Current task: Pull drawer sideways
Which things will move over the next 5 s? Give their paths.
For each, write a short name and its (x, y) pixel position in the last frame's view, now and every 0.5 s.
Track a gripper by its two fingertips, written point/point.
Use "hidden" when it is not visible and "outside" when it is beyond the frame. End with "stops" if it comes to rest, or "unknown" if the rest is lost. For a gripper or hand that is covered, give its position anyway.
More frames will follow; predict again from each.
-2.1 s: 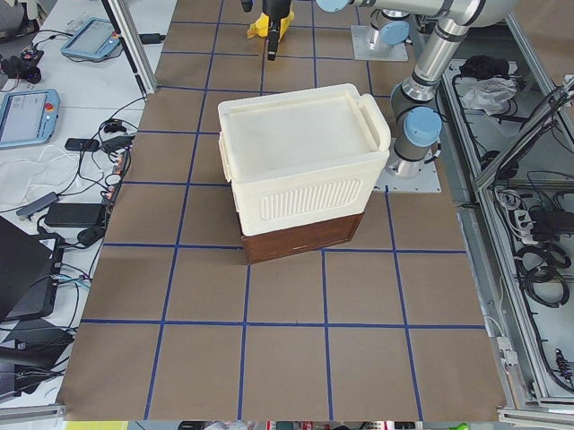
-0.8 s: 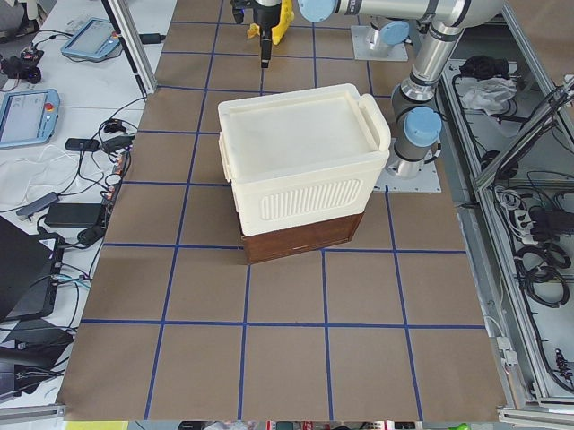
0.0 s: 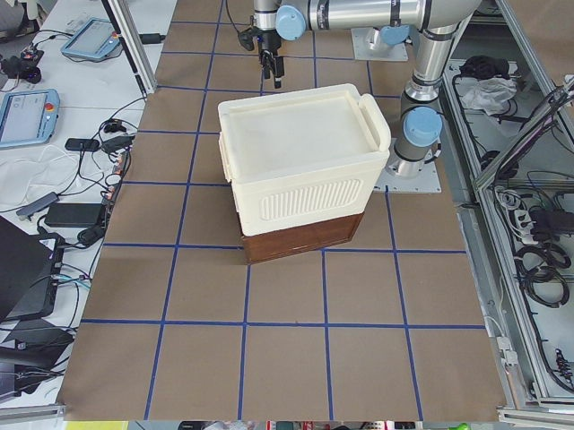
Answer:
black robot gripper: (278, 88)/(267, 79) (280, 103)/(267, 97) (282, 117)/(267, 115) (284, 132)/(267, 133) (284, 140)/(267, 142) (284, 146)/(268, 148) (284, 148)/(269, 150) (283, 149)/(271, 151) (282, 150)/(272, 151) stops

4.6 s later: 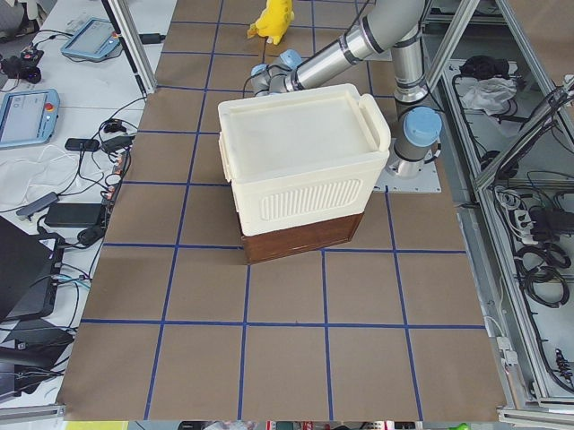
black robot gripper: (279, 150)/(275, 151) (278, 150)/(275, 150) (278, 149)/(274, 149) (277, 147)/(273, 148) (276, 145)/(272, 146) (275, 143)/(271, 143) (274, 140)/(271, 141) (274, 137)/(270, 138) stops

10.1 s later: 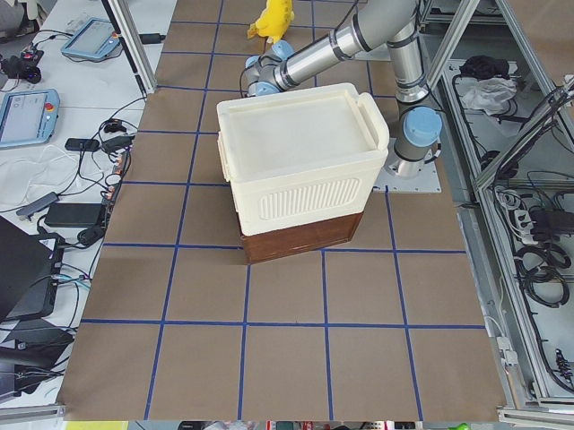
black robot gripper: (272, 139)/(268, 140) (271, 137)/(268, 138) (271, 135)/(267, 136) (271, 132)/(267, 133) (270, 128)/(267, 129) (270, 124)/(266, 125) (271, 121)/(264, 122) (273, 117)/(261, 118) (269, 109)/(262, 109) (260, 98)/(265, 94) (265, 80)/(269, 75)

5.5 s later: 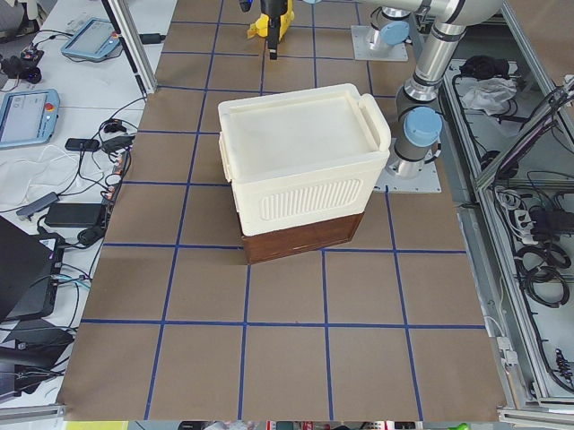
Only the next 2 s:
black robot gripper: (273, 60)/(274, 55) (265, 63)/(266, 57) (261, 64)/(263, 59) stops

